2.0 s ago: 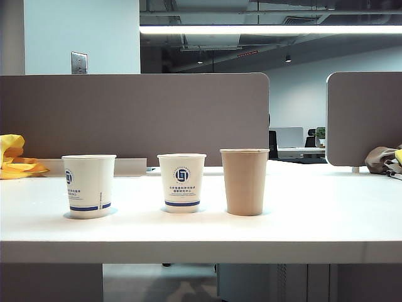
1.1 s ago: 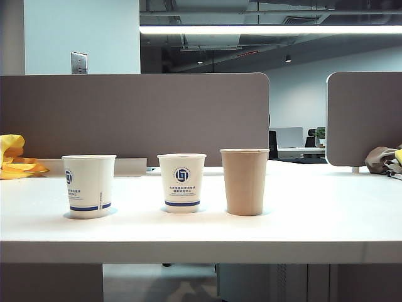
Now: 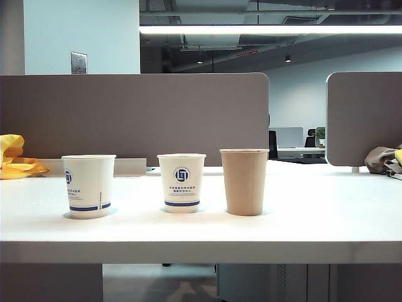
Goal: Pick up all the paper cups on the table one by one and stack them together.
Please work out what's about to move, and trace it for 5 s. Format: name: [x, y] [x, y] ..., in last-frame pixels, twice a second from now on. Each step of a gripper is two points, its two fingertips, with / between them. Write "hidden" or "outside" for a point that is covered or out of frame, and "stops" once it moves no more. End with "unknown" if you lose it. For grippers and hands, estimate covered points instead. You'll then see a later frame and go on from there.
robot's left gripper: outside outside outside outside [29, 38]/[35, 35] [55, 69]/[60, 66] [66, 83]/[71, 80] [92, 82]/[96, 79] [73, 94]/[79, 91] [67, 96]/[74, 93] [63, 98]/[73, 94]
robot's right gripper: outside outside outside outside [298, 24]/[300, 26] [312, 81]/[318, 83] [303, 105]/[309, 106] [283, 125]/[289, 126] [276, 114]/[288, 119] [269, 121]/[281, 125] [268, 141]/[283, 145]

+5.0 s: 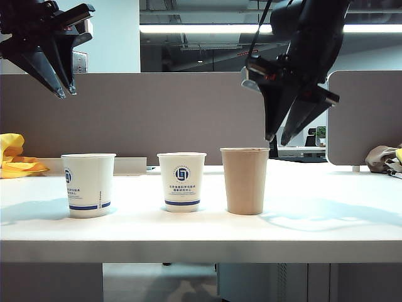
brown paper cup: [245, 181] [244, 181] [242, 179] [233, 124] [217, 90] [189, 117] [186, 140] [180, 165] stops
robot's left gripper: [63, 98]/[73, 94] [63, 97]/[72, 94] [60, 98]/[70, 95] [60, 98]/[70, 95] [60, 98]/[70, 95] [60, 98]/[70, 95] [60, 98]/[70, 95] [65, 100]/[75, 96] [64, 118]/[74, 114] [63, 145]/[74, 142] [54, 150]/[65, 148]
robot's right gripper: [268, 139]/[283, 144] [257, 147]/[272, 152] [260, 154]/[263, 155] [251, 105]/[254, 106] [236, 68]/[238, 69] [208, 90]/[211, 91] [205, 115]/[208, 116] [199, 128]/[211, 132] [195, 83]/[206, 88] [197, 52]/[209, 58] [197, 52]/[208, 58]

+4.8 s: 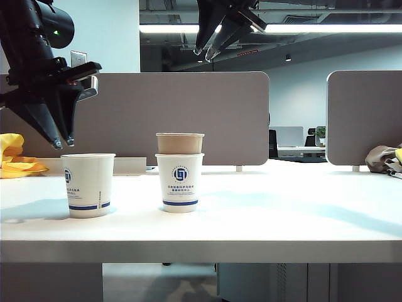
white paper cup with blue logo: [89, 186] [88, 185] [91, 183] [98, 178] [110, 106] [145, 99] [165, 104] [170, 119] [180, 152] [182, 156] [182, 156]
robot's left gripper: [59, 149]/[69, 146] [57, 161]/[67, 158] [64, 168]/[71, 166] [72, 166]/[74, 165] [83, 98]/[85, 97] [132, 72]/[133, 71] [134, 93]/[135, 92] [144, 111]/[145, 110] [136, 115]/[151, 107] [132, 105]/[146, 97] [132, 94]/[146, 86]
robot's right gripper: [197, 52]/[209, 58] [196, 52]/[208, 58] [199, 54]/[210, 60] [199, 54]/[211, 61] [202, 55]/[214, 61] [221, 50]/[232, 54] [222, 45]/[234, 50] [222, 45]/[234, 50] [213, 59]/[228, 67] [213, 93]/[228, 101] [204, 116]/[220, 123]

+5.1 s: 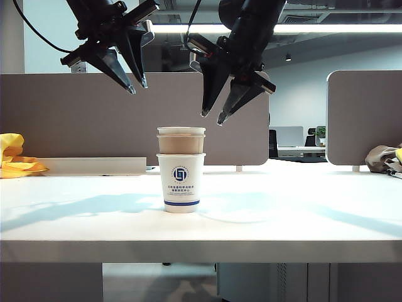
brown paper cup: [182, 166] [182, 166] [182, 166] [186, 167] [190, 167] stops
white paper cup with blue logo: [182, 156] [182, 156] [182, 156] [186, 157] [190, 158] stops
white paper cup with blue logo: [182, 182] [182, 182] [182, 182] [185, 182] [189, 182] stops
robot's left gripper: [134, 93]/[144, 87] [140, 108]/[151, 102] [142, 125]/[153, 118] [150, 132]/[161, 125] [150, 136]/[161, 129] [154, 133]/[165, 126] [158, 132]/[168, 125] [158, 146]/[168, 139] [165, 130]/[175, 121] [156, 132]/[166, 125] [156, 133]/[166, 126]
robot's right gripper: [204, 116]/[219, 123] [203, 121]/[218, 128] [202, 125]/[216, 132] [203, 131]/[217, 138] [203, 134]/[218, 141] [205, 123]/[223, 131] [213, 122]/[230, 129] [217, 125]/[235, 131] [219, 132]/[237, 138] [216, 130]/[234, 137] [214, 122]/[232, 130]

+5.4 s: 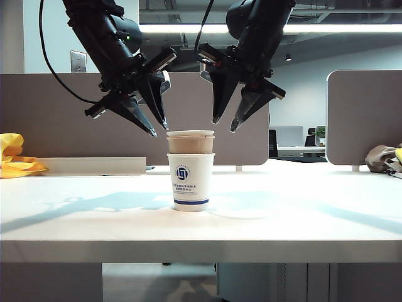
robot's left gripper: [156, 136]/[166, 129] [157, 141]/[167, 134] [157, 143]/[167, 136] [157, 148]/[168, 141] [154, 136]/[164, 129] [147, 95]/[157, 88] [122, 16]/[133, 10] outside outside outside outside
robot's right gripper: [215, 123]/[232, 131] [214, 127]/[231, 135] [212, 134]/[230, 142] [213, 137]/[231, 144] [210, 125]/[227, 133] [213, 78]/[230, 87] [227, 17]/[244, 27] outside outside outside outside

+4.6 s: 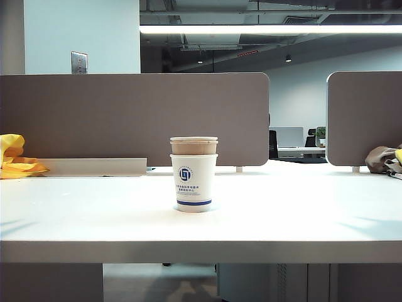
robot's right gripper: outside outside outside [385, 62]/outside [399, 89]/outside [399, 90]/outside outside outside outside outside outside

